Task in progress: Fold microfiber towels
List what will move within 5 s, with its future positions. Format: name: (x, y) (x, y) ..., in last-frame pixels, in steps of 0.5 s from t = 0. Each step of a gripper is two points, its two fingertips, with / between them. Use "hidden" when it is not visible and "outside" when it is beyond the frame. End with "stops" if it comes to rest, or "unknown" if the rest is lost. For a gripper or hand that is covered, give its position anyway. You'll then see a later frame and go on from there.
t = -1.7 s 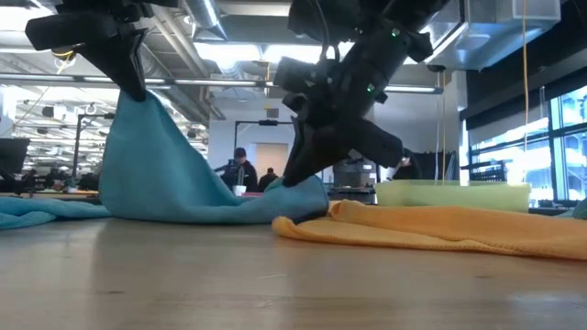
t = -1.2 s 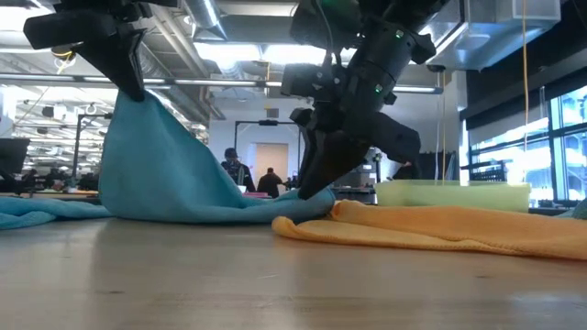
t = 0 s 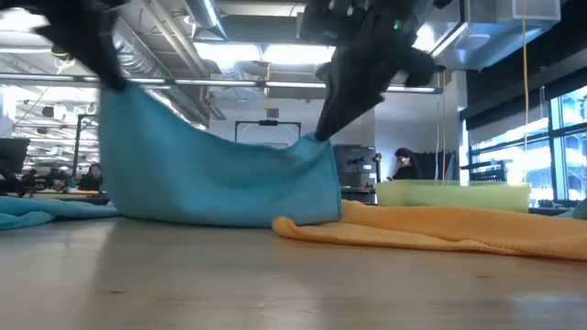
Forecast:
blue microfiber towel: (209, 172) (215, 183) (221, 194) (221, 200) (218, 203) (217, 205) (221, 208) (221, 208) (223, 210) (229, 211) (235, 212)
robot's left gripper: (122, 91)/(122, 91) (151, 138)/(151, 138) (158, 168)/(158, 168) (172, 178)/(172, 178) (176, 187)/(176, 187) (179, 180)/(179, 180) (171, 174)/(169, 186) (168, 173)/(165, 180) (147, 214)/(144, 220) (136, 214)/(137, 211) (121, 199)/(120, 195)
robot's right gripper: (319, 139)/(319, 139) (315, 161)/(315, 160) (316, 184)/(316, 183) (320, 185)/(320, 184) (319, 186)/(321, 184) (292, 152)/(296, 152) (280, 178)/(283, 179) (298, 211)/(301, 210) (326, 232)/(325, 229) (341, 209)/(337, 204) (306, 121)/(301, 130)

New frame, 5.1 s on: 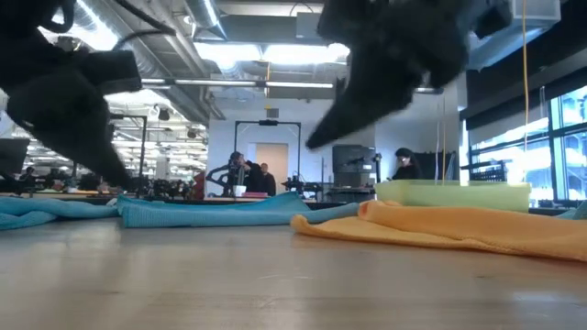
blue microfiber towel: (236, 213) (236, 213) (235, 214) (224, 218) (214, 222) (206, 225) stops
orange microfiber towel: (457, 230) (474, 229) (484, 222) stops
robot's left gripper: (131, 188)/(130, 188) (160, 183)/(161, 192) (158, 214)/(158, 219) (136, 229)/(134, 228) (156, 190)/(145, 192) (120, 160)/(93, 169) (85, 190)/(36, 210) (107, 217)/(63, 242) (82, 232)/(80, 233) (101, 186)/(101, 186) (88, 232)/(87, 233)
robot's right gripper: (311, 147)/(308, 150) (370, 253)/(370, 242) (455, 209)/(444, 197) (320, 146)/(312, 140) (316, 246)/(291, 213) (338, 225)/(311, 192) (347, 238)/(317, 204) (348, 239)/(320, 208) (356, 246)/(328, 214) (356, 246)/(328, 215) (308, 210)/(289, 184)

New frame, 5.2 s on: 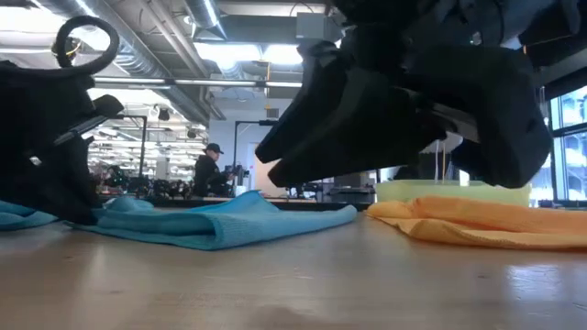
blue microfiber towel: (204, 223) (204, 223) (200, 223) (186, 222) (178, 212) (172, 184) (172, 176) (172, 174) (184, 184) (184, 157) (211, 167)
robot's left gripper: (96, 235)/(91, 240) (98, 234)/(88, 243) (95, 232)/(83, 242) (51, 197)/(33, 206) (6, 137)/outside (54, 191)/(14, 211) (40, 205)/outside (60, 223)/(22, 245) (73, 222)/(66, 226) (50, 156)/(50, 156) (194, 142)/(194, 142)
robot's right gripper: (273, 180)/(259, 158) (263, 258)/(243, 226) (240, 258)/(229, 232) (234, 236)/(233, 235) (252, 225)/(251, 224) (185, 118)/(185, 117) (183, 97)/(184, 97) (178, 92)/(179, 92) (204, 114)/(204, 114) (288, 119)/(288, 119) (345, 112)/(345, 112)

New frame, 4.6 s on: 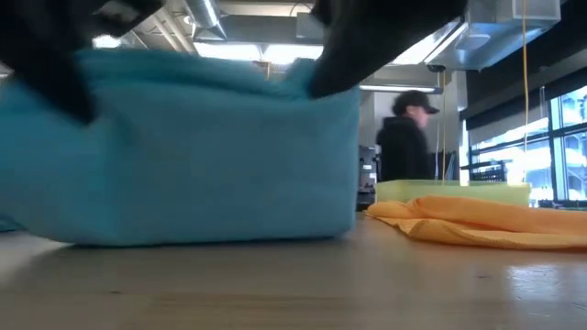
blue microfiber towel: (183, 150) (218, 171) (253, 191) (260, 206) (260, 210) stops
robot's left gripper: (90, 120)/(90, 120) (203, 151)/(203, 151) (221, 166)/(221, 166) (211, 197)/(211, 197) (216, 212)/(213, 215) (220, 193)/(212, 205) (218, 166)/(210, 178) (206, 116)/(201, 131) (176, 47)/(174, 56) (167, 42)/(164, 51) (165, 44)/(163, 53)
robot's right gripper: (315, 101)/(315, 101) (348, 126)/(348, 126) (342, 172)/(342, 171) (330, 191)/(330, 190) (323, 204)/(322, 202) (322, 205)/(320, 197) (337, 165)/(336, 151) (287, 151)/(282, 149) (260, 239)/(258, 206) (278, 250)/(275, 225) (253, 260)/(253, 252)

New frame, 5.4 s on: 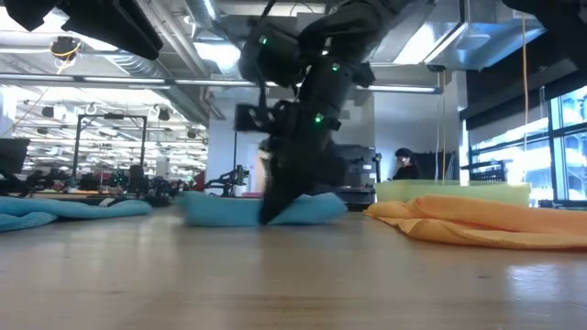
blue microfiber towel: (263, 209) (354, 175) (390, 140) (417, 159) (433, 168) (439, 176) (441, 182) (442, 183) (442, 184) stops
robot's left gripper: (160, 49)/(156, 58) (151, 44)/(145, 52) (139, 41)/(132, 47) (139, 41)/(133, 47) (179, 31)/(181, 37) (212, 48)/(213, 57) (225, 82)/(224, 91) (266, 111)/(261, 116) (271, 116)/(267, 120) stops
robot's right gripper: (270, 230)/(269, 230) (343, 158)/(343, 158) (382, 123)/(382, 123) (415, 144)/(414, 144) (418, 152)/(418, 152) (439, 182)/(436, 180) (431, 152)/(432, 147) (452, 154)/(461, 151) (462, 174)/(472, 169) (465, 192)/(476, 184) (473, 191)/(476, 188)

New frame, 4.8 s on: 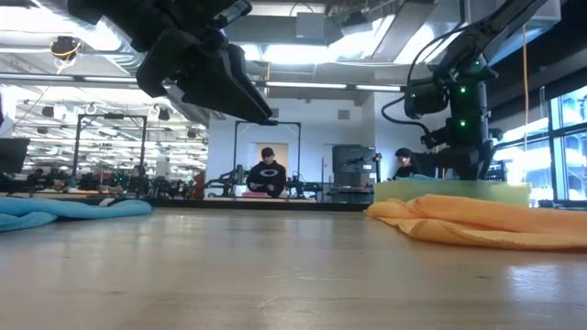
blue microfiber towel: (442, 189) (442, 189) (434, 175) (426, 162) (422, 153) (422, 150) (421, 149) (410, 144) (402, 131) (420, 130) (446, 120)
robot's left gripper: (270, 116)/(265, 121) (273, 113)/(269, 119) (323, 84)/(325, 86) (383, 123)/(388, 127) (398, 126)/(405, 129) (404, 124)/(411, 122) (418, 119)/(428, 117) (409, 116)/(421, 115) (399, 120)/(412, 119) (417, 130)/(419, 130) (415, 80)/(415, 80)
robot's right gripper: (471, 193)/(479, 185) (475, 188)/(475, 187) (440, 151)/(440, 151) (438, 143)/(439, 142) (437, 124)/(437, 124) (435, 112)/(435, 112) (434, 111)/(434, 111) (424, 106)/(424, 106) (409, 80)/(409, 80) (441, 89)/(442, 89) (492, 76)/(492, 76)

